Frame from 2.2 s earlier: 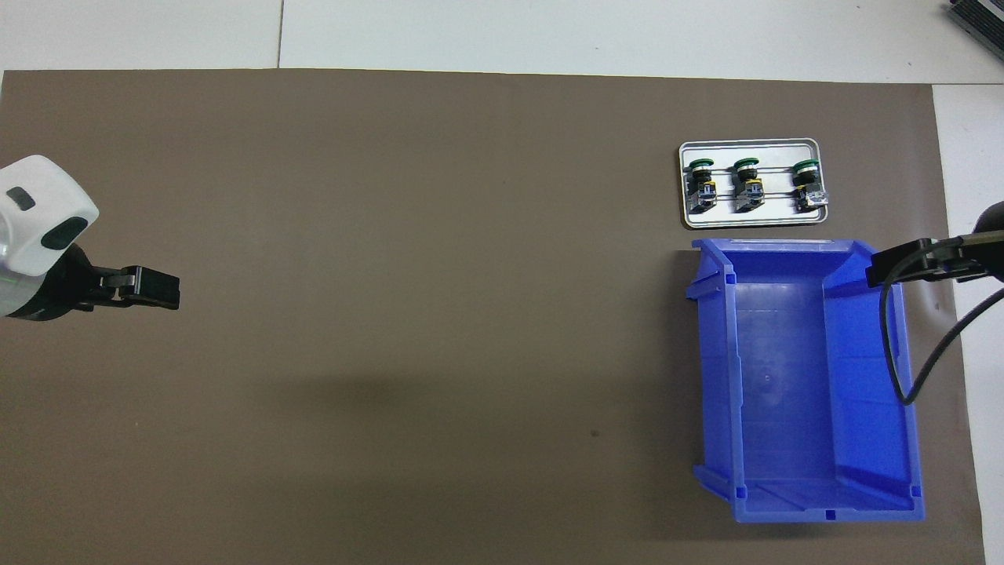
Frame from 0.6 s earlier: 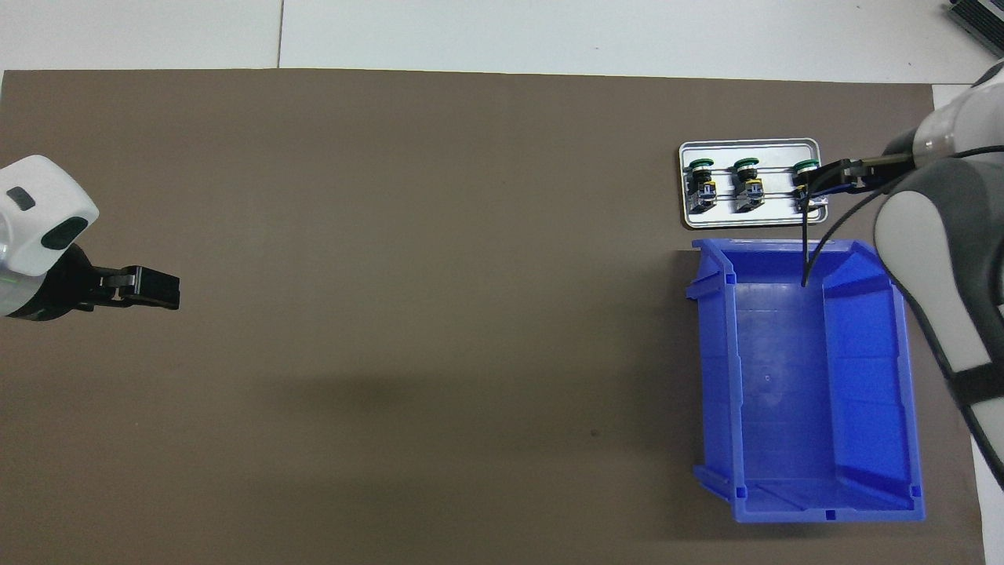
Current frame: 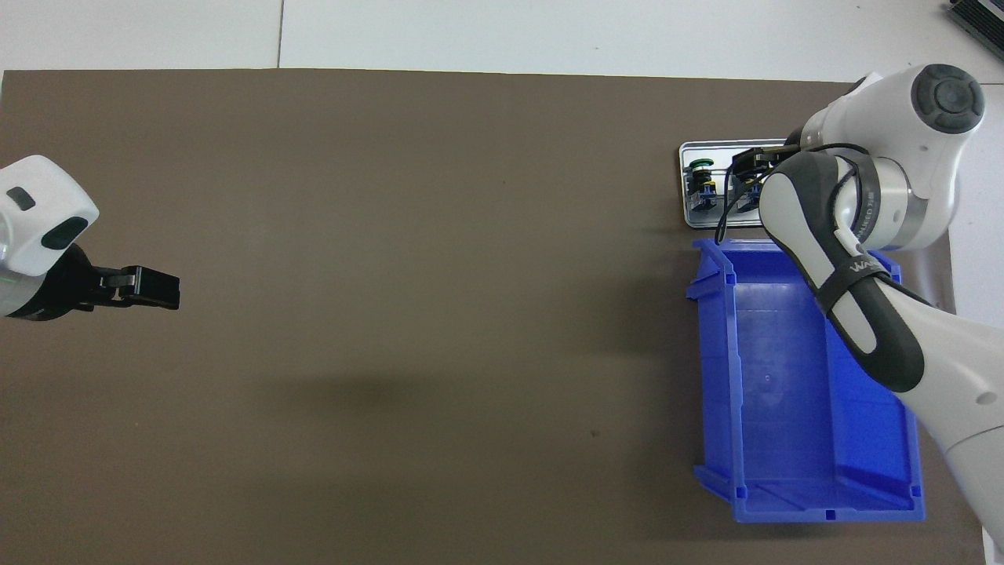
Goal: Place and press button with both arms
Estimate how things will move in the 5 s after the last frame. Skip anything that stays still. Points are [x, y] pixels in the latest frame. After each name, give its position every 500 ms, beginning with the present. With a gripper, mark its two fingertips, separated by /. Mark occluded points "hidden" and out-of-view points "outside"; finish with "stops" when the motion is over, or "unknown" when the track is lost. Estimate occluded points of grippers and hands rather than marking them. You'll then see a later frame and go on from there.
green-capped push button: [748, 184] [749, 183] [751, 179] hidden hidden hidden hidden hidden [403, 296] [399, 303] hidden
robot's left gripper: [169, 297]/[88, 300] [169, 297]/[88, 300] [169, 297]/[88, 300] [169, 297]/[88, 300] [169, 297]/[88, 300] [169, 297]/[88, 300] [169, 297]/[88, 300] [169, 297]/[88, 300] [169, 297]/[88, 300] [164, 297]/[82, 301] [193, 303]/[113, 301]
robot's right gripper: [795, 169]/[739, 171] [780, 182]/[738, 186] [768, 180]/[749, 182] [783, 149]/[763, 147] [716, 153]/[698, 140] [601, 186]/[588, 168] [498, 237]/[491, 217] [424, 290]/[423, 271] [396, 308]/[395, 288] [393, 318]/[392, 299] [397, 310]/[393, 280]

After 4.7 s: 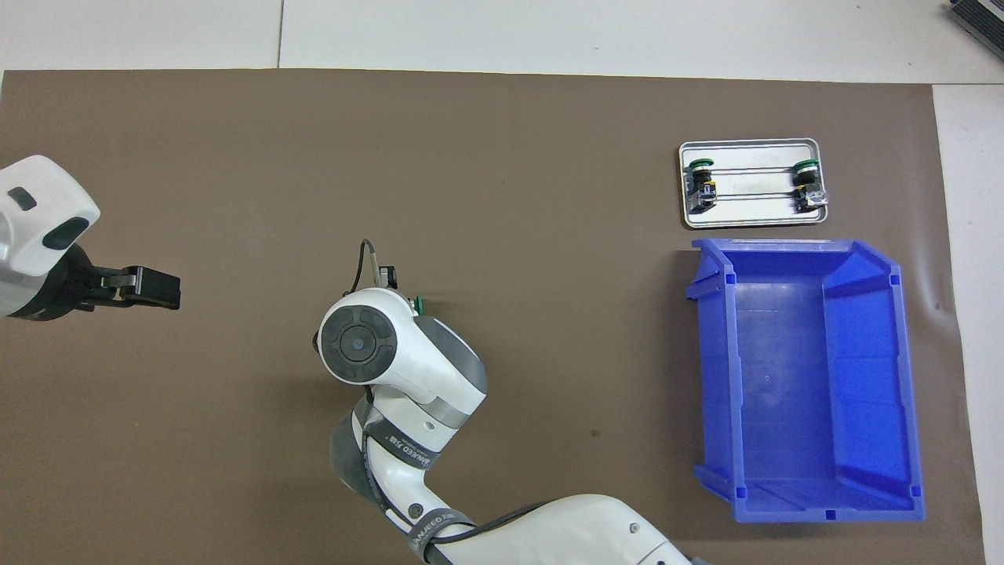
robot's left gripper: [170, 297]/[89, 300] [210, 304]/[133, 298] [231, 284]/[159, 261] [313, 293]/[268, 244] [374, 304]/[347, 251] [395, 302]/[381, 252] [408, 298]/[400, 251] [405, 308]/[399, 261] [405, 324]/[398, 273] [420, 333]/[409, 282] [419, 326]/[406, 276]
robot's right gripper: [393, 320]/[392, 301] [413, 290]/[403, 239] [539, 249]/[505, 189] [744, 200]/[680, 163] [929, 214]/[847, 195] outside/[935, 223] [1000, 262]/[910, 249] [990, 267]/[901, 255] [968, 278]/[880, 267] [958, 279]/[871, 270] [959, 279]/[871, 271]

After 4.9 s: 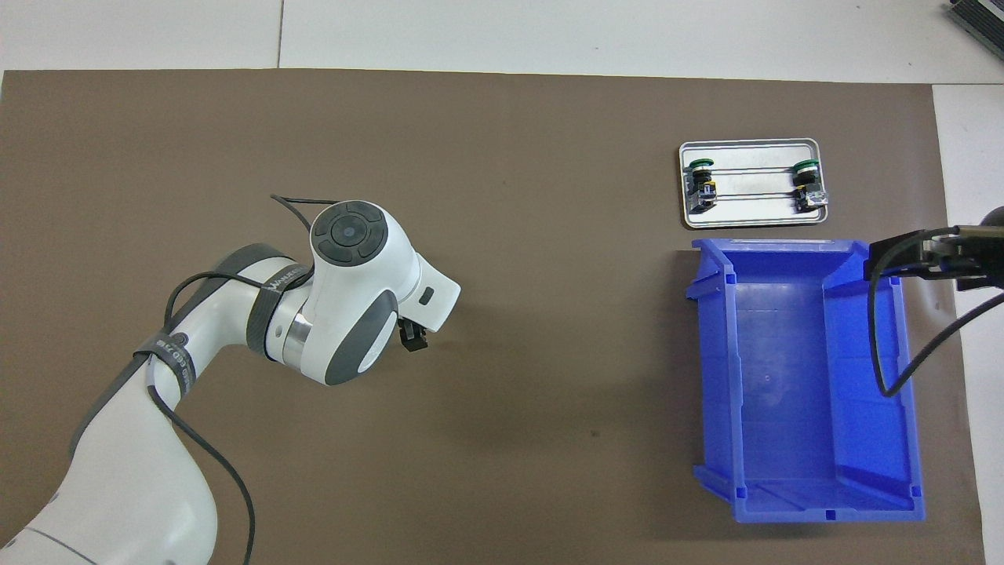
green-capped push button: hidden hidden hidden hidden hidden hidden hidden [374, 270] [350, 261] [353, 273] [365, 263]
robot's left gripper: [419, 329]/[405, 278] [418, 325]/[404, 276] [420, 329]/[406, 281] [419, 332]/[406, 286] [418, 322]/[410, 294] [418, 310]/[412, 291] [390, 284]/[385, 266] [385, 273]/[379, 254] [356, 266]/[351, 247] [360, 279]/[354, 259] [372, 264]/[366, 246]

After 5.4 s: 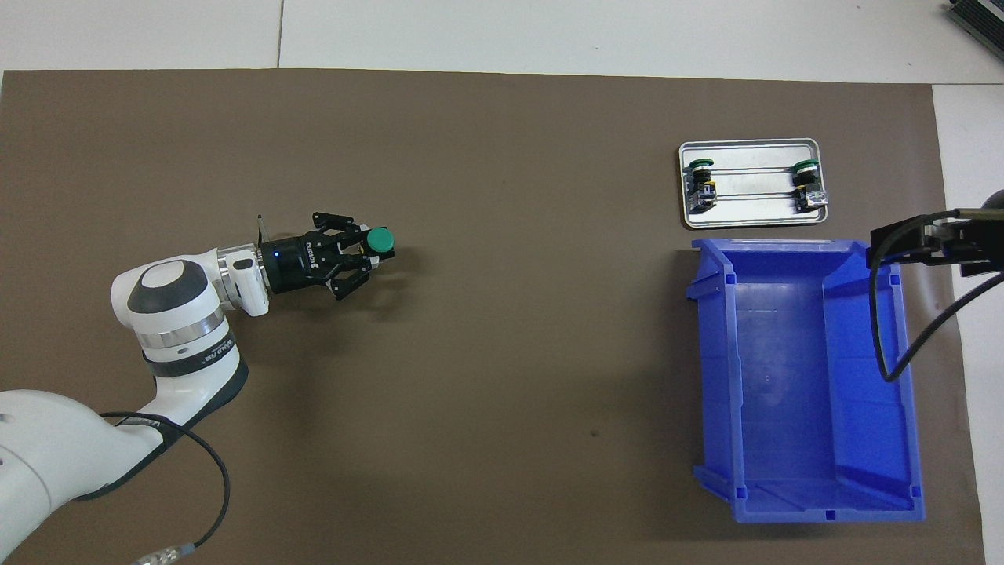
green-capped push button: [380, 243] [398, 230] [424, 237] [418, 234] [411, 236] [402, 237] stops
robot's left gripper: [390, 246]/[384, 228] [412, 229]/[405, 210] [433, 238]/[427, 220] [427, 236]/[420, 217] [416, 237]/[410, 219] [411, 238]/[405, 220] [407, 239]/[399, 219] [402, 245]/[391, 215] [349, 253]/[340, 221] [228, 203]/[222, 166] [298, 192]/[274, 161]

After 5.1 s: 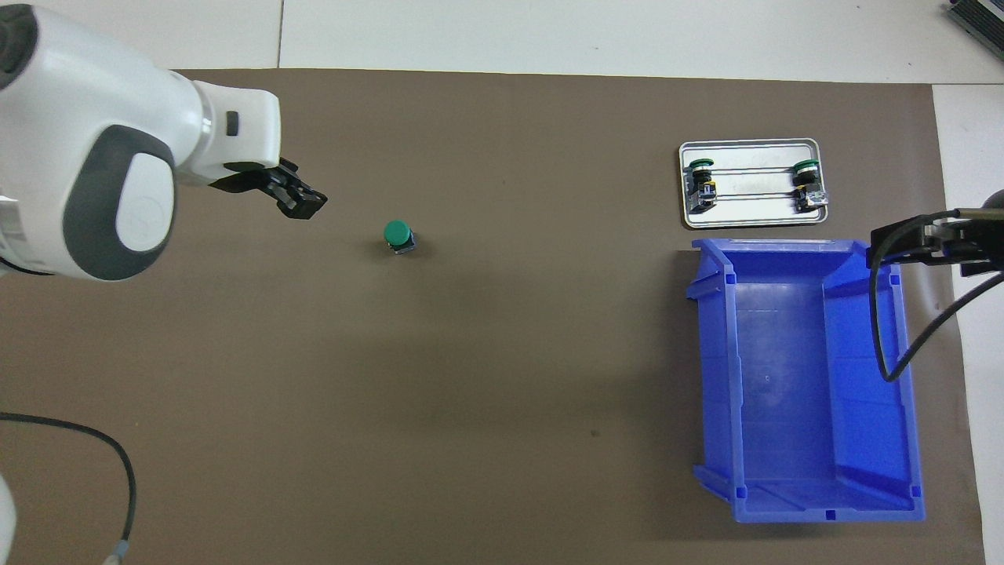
robot's left gripper: [313, 197]/[286, 168] [385, 224]/[347, 217] [400, 243]/[365, 242] [399, 241]/[372, 242] [394, 233]/[392, 233] [379, 223]/[379, 224] [383, 210]/[382, 210] [387, 210]/[386, 210] [390, 210]/[389, 210] [389, 208]/[388, 208] [363, 202]/[362, 202]

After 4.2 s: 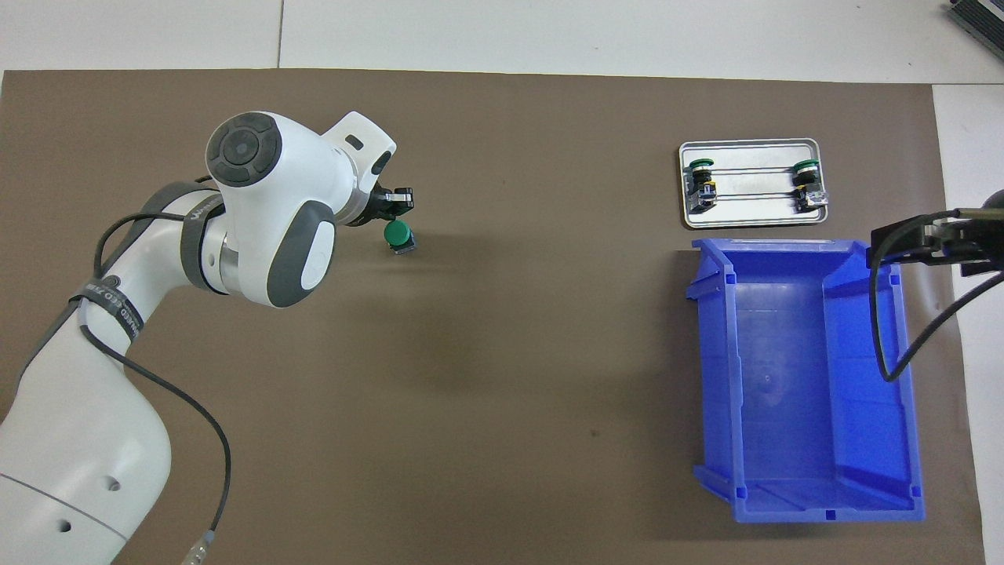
robot's left gripper: [390, 210]/[389, 210] [384, 206]/[384, 206] [368, 203]/[367, 204] [387, 215]/[387, 215] [390, 216]/[389, 216] [390, 215]/[390, 215] [391, 217]/[388, 218] [389, 223]/[381, 225] [328, 229]/[293, 237] [219, 229]/[162, 236] [138, 268]/[67, 271]
robot's right gripper: [963, 265]/[874, 258] [963, 265]/[874, 258] [963, 265]/[874, 258] [963, 265]/[874, 258] [963, 265]/[874, 258] [963, 265]/[874, 258] [963, 265]/[874, 258] [963, 265]/[874, 258] [963, 265]/[874, 258] [963, 263]/[874, 256] [846, 239]/[764, 234]

